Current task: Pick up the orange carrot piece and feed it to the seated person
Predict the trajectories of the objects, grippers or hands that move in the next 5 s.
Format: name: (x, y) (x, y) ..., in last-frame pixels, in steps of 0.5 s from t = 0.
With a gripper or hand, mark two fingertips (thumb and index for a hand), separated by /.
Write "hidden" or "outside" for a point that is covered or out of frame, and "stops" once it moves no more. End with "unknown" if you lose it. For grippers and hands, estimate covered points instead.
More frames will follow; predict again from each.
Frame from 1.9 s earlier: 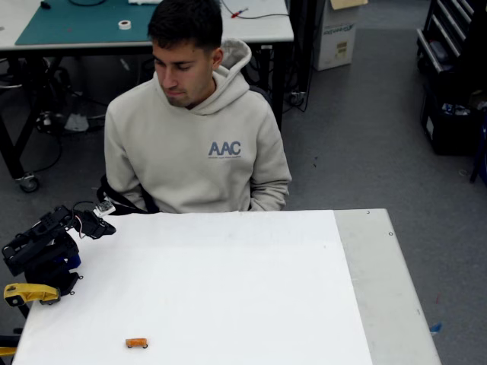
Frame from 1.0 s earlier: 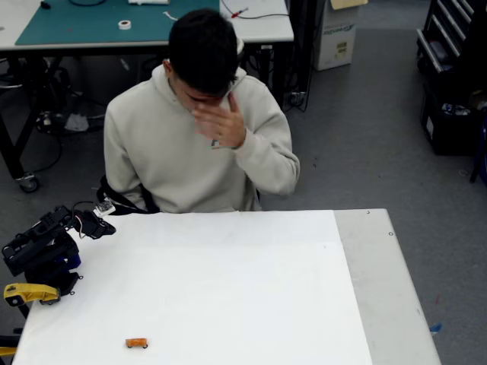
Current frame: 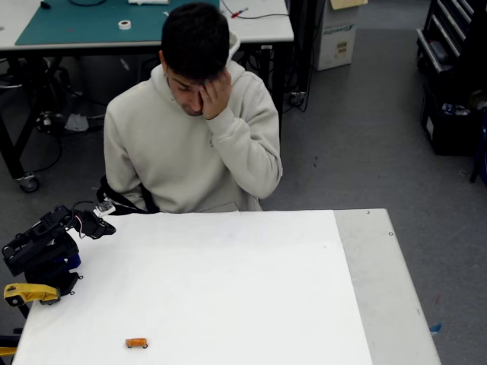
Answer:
hand on the right: (228, 73)/(215, 74) (224, 63)/(221, 59) (219, 69)/(216, 62) (219, 77)/(218, 70) (210, 139)/(209, 141) outside outside outside outside outside outside
gripper: (116, 231)/(116, 231) (117, 232)/(117, 232) (116, 231)/(116, 231) (116, 231)/(116, 231) (116, 233)/(116, 233) (126, 221)/(126, 221) (147, 242)/(147, 242) (150, 276)/(150, 276) (141, 309)/(141, 309) (137, 325)/(137, 326) (136, 328)/(135, 328)

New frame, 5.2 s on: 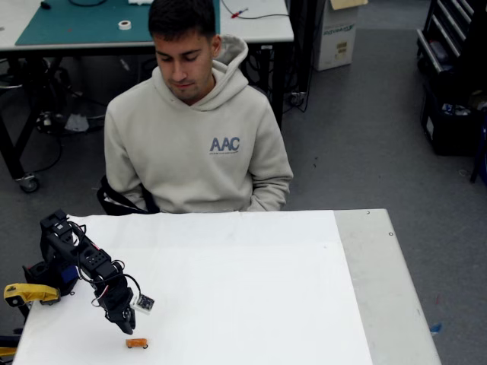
orange carrot piece: (136, 343) (136, 343) (136, 343) (136, 343) (135, 343) (133, 342) (138, 335) (155, 299) (164, 256) (159, 204) (137, 148)
gripper: (136, 328)/(133, 333) (136, 328)/(124, 349) (135, 332)/(124, 353) (141, 340)/(131, 361) (140, 341)/(136, 349) (129, 339)/(126, 343) (140, 329)/(139, 333) (152, 296)/(151, 300) (158, 255)/(156, 258) (179, 209)/(177, 213) (141, 141)/(141, 146)

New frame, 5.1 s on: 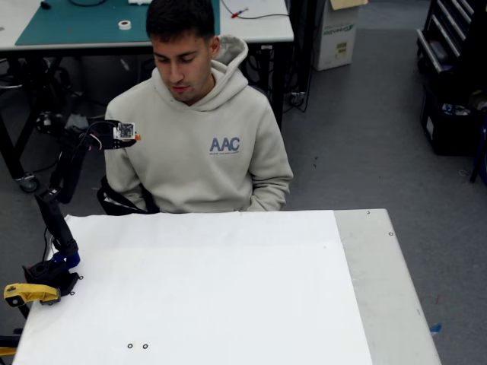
orange carrot piece: (133, 137) (142, 128) (151, 119) (158, 108) (164, 100) (162, 99) (161, 98) (160, 98) (160, 97) (162, 95) (164, 94)
black computer mouse: hidden hidden (60, 363) (68, 354) (75, 346) (76, 345) (76, 344) (77, 346) (76, 349) (92, 358) hidden
hand on the left: outside outside (61, 363)/(89, 357) (64, 363)/(91, 339) (66, 362)/(95, 325) (64, 360)/(95, 329) (59, 357)/(94, 335) (60, 359)/(93, 339) (61, 362)/(93, 345) outside outside
gripper: (137, 135)/(136, 139) (137, 124)/(137, 129) (158, 114)/(158, 119) (170, 103)/(170, 106) (169, 96)/(170, 99) (166, 94)/(167, 97) (165, 94)/(166, 97) (164, 93)/(165, 96) (165, 93)/(166, 97) (170, 96)/(174, 106) (186, 106)/(189, 117)

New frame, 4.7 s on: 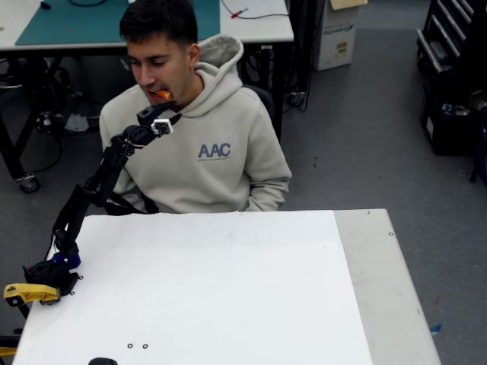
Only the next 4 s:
gripper: (179, 101)/(182, 111) (188, 109)/(190, 115) (200, 123)/(200, 123) (216, 154)/(216, 154) (194, 155)/(194, 155) (168, 164)/(168, 164) (140, 187)/(140, 187) (125, 211)/(125, 211) (121, 215)/(121, 215)

